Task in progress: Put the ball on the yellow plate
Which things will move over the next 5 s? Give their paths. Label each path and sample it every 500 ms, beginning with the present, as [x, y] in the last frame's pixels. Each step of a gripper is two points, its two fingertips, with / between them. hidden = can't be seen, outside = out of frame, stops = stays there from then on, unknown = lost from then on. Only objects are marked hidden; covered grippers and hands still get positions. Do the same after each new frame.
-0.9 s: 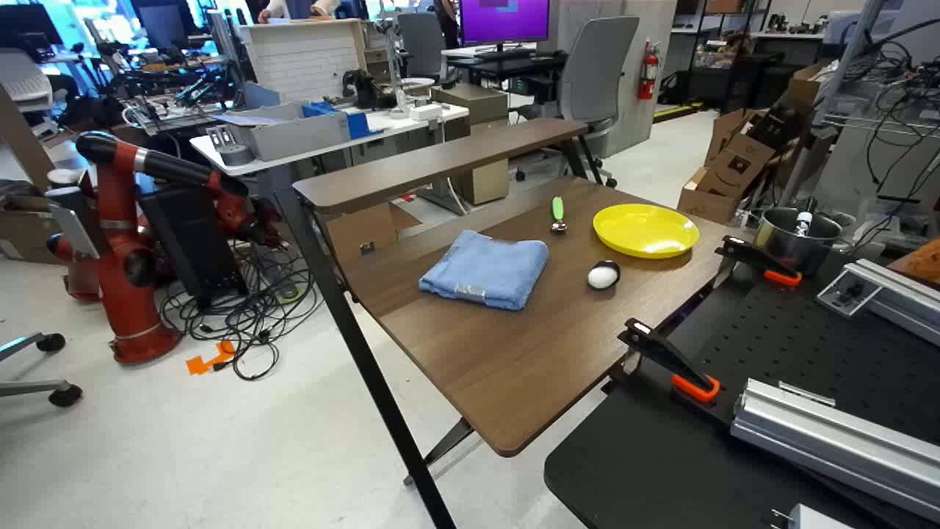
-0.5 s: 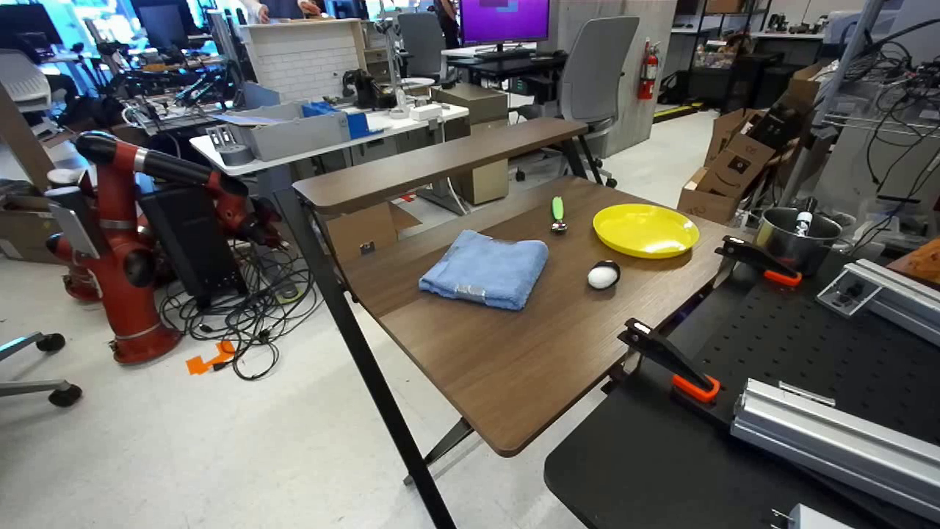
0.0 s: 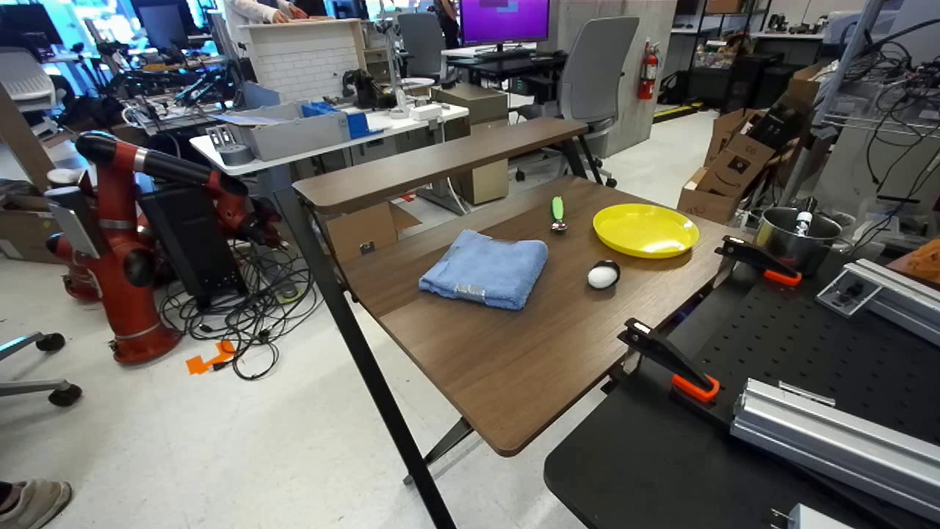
white and black ball: [604, 275] [604, 275] [604, 275] [604, 275] [604, 275] [604, 275] [604, 275] [602, 274] [598, 266] [604, 236] [632, 201]
gripper: outside [660, 34]/[622, 30] [625, 103]/[585, 110] [613, 157]/[579, 179] [613, 203]/[583, 230] [611, 238]/[582, 267] [608, 256]/[580, 287] [608, 271]/[591, 291] [600, 273]/[592, 282] [598, 242]/[590, 249] [634, 202]/[625, 208]

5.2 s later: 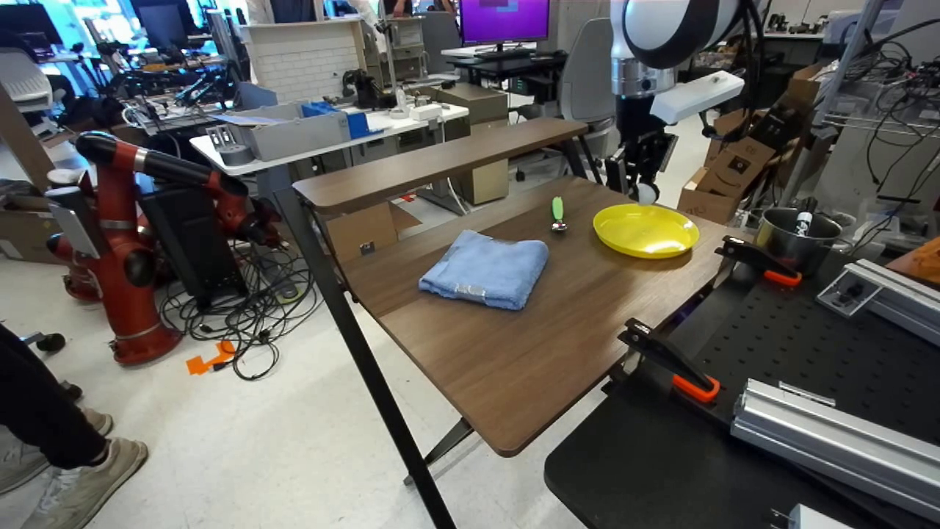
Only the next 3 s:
white and black ball: [645, 191] [650, 209] [642, 220] stops
gripper: [644, 198]/[635, 203] [651, 215]/[642, 221] [644, 224]/[636, 229] [646, 216]/[626, 230] [650, 209]/[621, 230] [657, 192]/[630, 213] [660, 152]/[631, 165]

